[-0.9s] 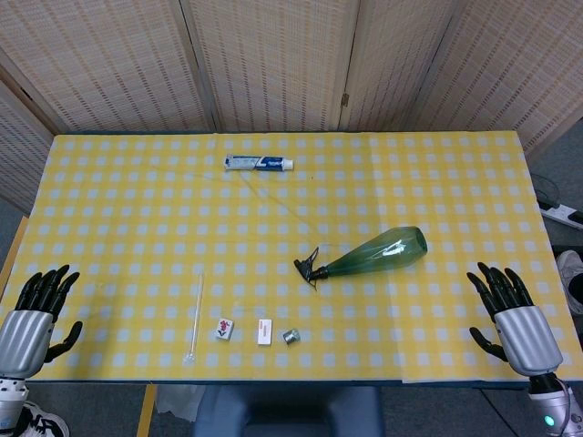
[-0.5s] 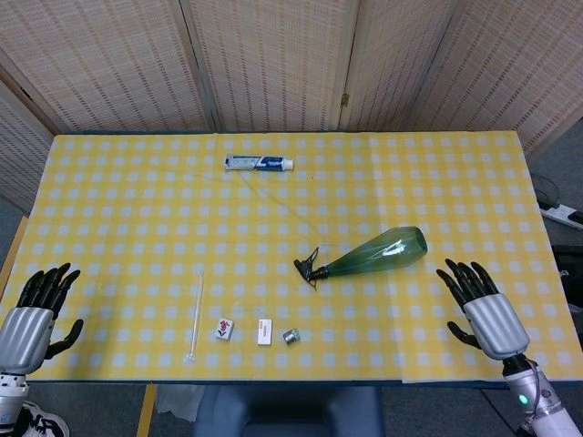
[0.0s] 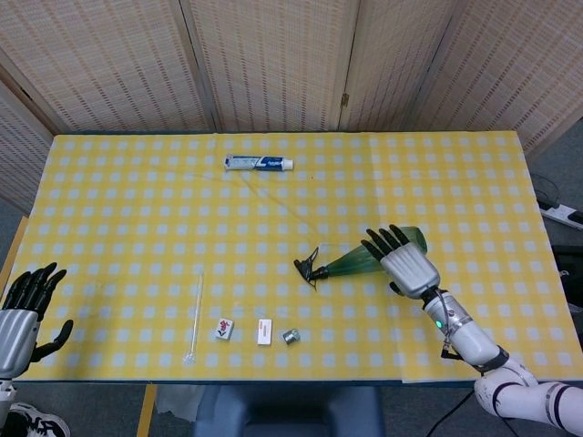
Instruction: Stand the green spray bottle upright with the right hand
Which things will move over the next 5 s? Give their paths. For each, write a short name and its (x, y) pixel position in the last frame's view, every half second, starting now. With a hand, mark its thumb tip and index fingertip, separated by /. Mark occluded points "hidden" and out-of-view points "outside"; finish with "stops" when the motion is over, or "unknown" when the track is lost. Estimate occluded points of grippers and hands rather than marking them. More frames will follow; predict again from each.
green spray bottle: (372, 255) (372, 255) (362, 245) (350, 231) (363, 238) (356, 255) (361, 258) (366, 251) (371, 260) stops
left hand: (71, 320)/(66, 270) (56, 318)/(47, 267) (56, 318)/(46, 267) (59, 317)/(49, 266) (59, 317)/(50, 266) (60, 317)/(51, 266) (60, 318)/(51, 266) (61, 318)/(52, 266) (61, 318)/(52, 267) (61, 318)/(52, 267) (64, 318)/(58, 267)
right hand: (392, 284)/(362, 241) (366, 281)/(335, 241) (352, 265)/(334, 235) (343, 247)/(344, 216) (363, 248)/(372, 217) (356, 268)/(361, 233) (364, 276)/(366, 232) (373, 283)/(380, 227) (378, 289)/(389, 234) (389, 295)/(396, 238) (430, 303)/(429, 248)

